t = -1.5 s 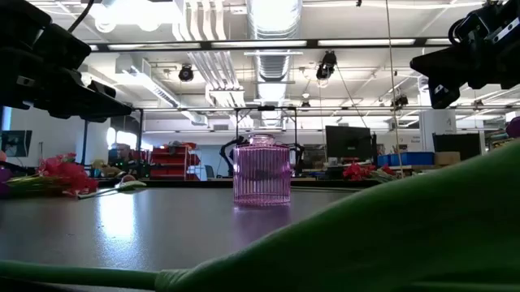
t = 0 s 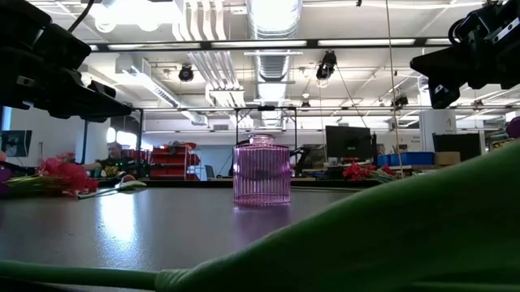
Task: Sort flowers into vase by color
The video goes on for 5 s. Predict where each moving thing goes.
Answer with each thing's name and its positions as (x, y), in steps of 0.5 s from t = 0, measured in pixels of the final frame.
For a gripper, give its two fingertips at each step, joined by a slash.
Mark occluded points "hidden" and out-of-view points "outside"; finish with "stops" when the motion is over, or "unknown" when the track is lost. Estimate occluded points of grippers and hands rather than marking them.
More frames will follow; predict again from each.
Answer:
left gripper: (134, 109)/(130, 112) (134, 109)/(130, 112) (134, 109)/(130, 112) (134, 109)/(130, 112) (134, 109)/(130, 112) (138, 110)/(134, 112) (156, 111)/(151, 114) (174, 112)/(169, 116) (170, 140)/(156, 145) (149, 169)/(124, 174) (139, 180)/(114, 184)

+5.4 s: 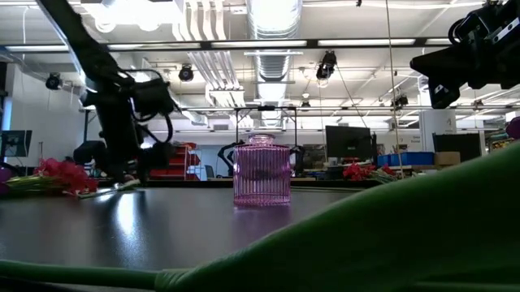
mauve tulip with green leaves: (116, 187) (120, 189) (195, 128) (240, 39) (268, 26) (267, 30) (266, 34) (269, 50) (269, 74) (278, 84) (293, 81)
left gripper: (144, 185)/(120, 185) (145, 191)/(136, 188) (214, 109)/(208, 111) (241, 4)/(237, 8) (266, 0)/(262, 0) (265, 0)/(261, 0) (264, 0)/(260, 0) (274, 7)/(270, 9) (259, 16)/(253, 16) (283, 66)/(307, 62) (336, 144)/(412, 136)

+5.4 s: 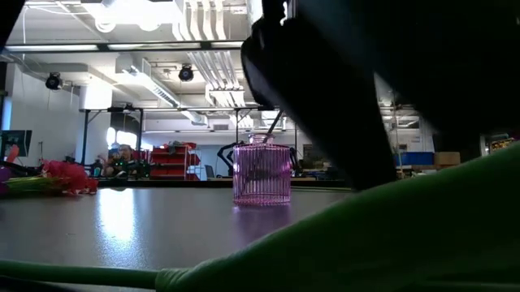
mauve tulip with green leaves: (366, 239) (360, 241) (339, 146) (271, 36) (253, 15) (254, 28) (257, 44) (241, 60) (217, 73) (215, 75) (213, 76)
left gripper: (378, 207)/(496, 195) (392, 268)/(440, 258) (362, 178)/(380, 170) outside outside outside (263, 24)/(259, 22) (237, 32)/(233, 23) (194, 45)/(191, 27) (159, 58)/(159, 43) (115, 72)/(118, 61)

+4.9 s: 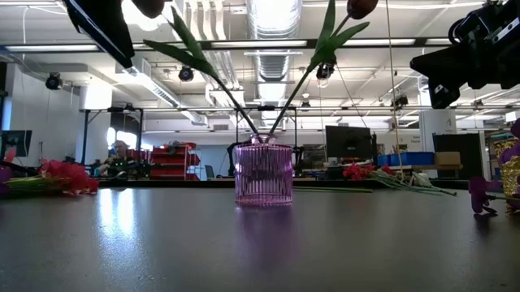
mauve tulip with green leaves: (307, 79) (307, 79) (307, 79) (307, 79) (307, 79) (307, 79) (304, 81) (298, 86) (291, 91) (280, 89) (301, 84)
purple flower bunch with grassy leaves: (2, 181) (2, 181) (2, 181) (8, 181) (34, 112) (151, 8) (274, 11) (275, 20) (276, 28) (277, 31) (274, 42)
left gripper: (130, 68)/(133, 55) (54, 89)/(59, 83) outside outside outside outside outside outside (288, 8)/(284, 4) (288, 10)/(284, 6) (280, 22)/(276, 16)

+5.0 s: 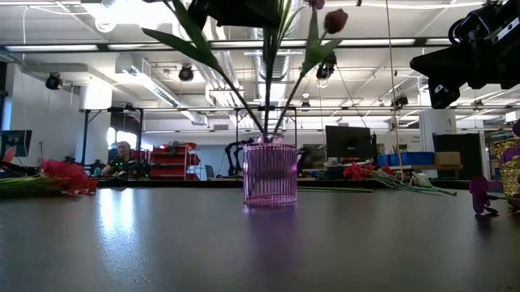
purple flower bunch with grassy leaves: (274, 42) (274, 55) (278, 66) (293, 69) stops
purple orchid stem: (504, 180) (504, 180) (504, 180) (504, 180) (504, 180) (504, 180) (504, 180) (504, 180) (504, 180) (492, 174) hidden
left gripper: (280, 22)/(276, 16) (269, 36)/(275, 26) (260, 47)/(275, 34) outside outside outside outside outside outside (76, 12)/(71, 8) (92, 82)/(84, 66)
right gripper: (409, 63)/(412, 67) (409, 63)/(412, 67) (409, 63)/(412, 67) (409, 63)/(412, 67) (410, 55)/(412, 59) (412, 24)/(414, 27) outside outside outside outside outside

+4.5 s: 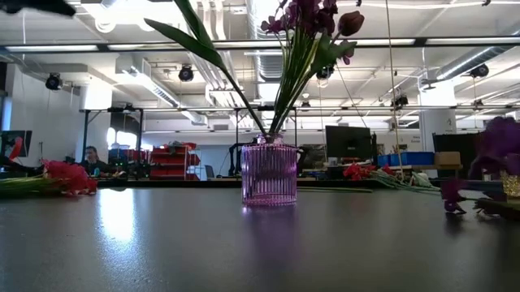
mauve tulip with green leaves: (310, 86) (309, 86) (308, 86) (304, 87) (293, 88) (285, 88) (286, 88) stops
mauve tulip with green leaves: (222, 65) (221, 66) (220, 67) (220, 65) (217, 62) (219, 60) (230, 59) (235, 58) stops
purple flower bunch with grassy leaves: (294, 71) (294, 72) (294, 73) (292, 73) (281, 72) (271, 71) (275, 71) stops
purple orchid stem: (492, 174) hidden hidden (267, 19) (270, 38) (276, 54) (284, 58) (290, 63) stops
left gripper: (76, 12)/(71, 8) (92, 82)/(84, 66) (111, 133)/(104, 110) (133, 145)/(136, 125) (154, 143)/(165, 128) (155, 141)/(170, 129) (133, 135)/(145, 125) (126, 143)/(137, 131) (126, 141)/(139, 128) (123, 141)/(134, 127) (122, 141)/(133, 128)
right gripper: outside outside outside outside (254, 35)/(258, 39) (255, 60)/(262, 67) (266, 57)/(281, 72) (327, 101)/(320, 92) (396, 130)/(393, 127) (392, 151)/(404, 148) (372, 129)/(388, 130)

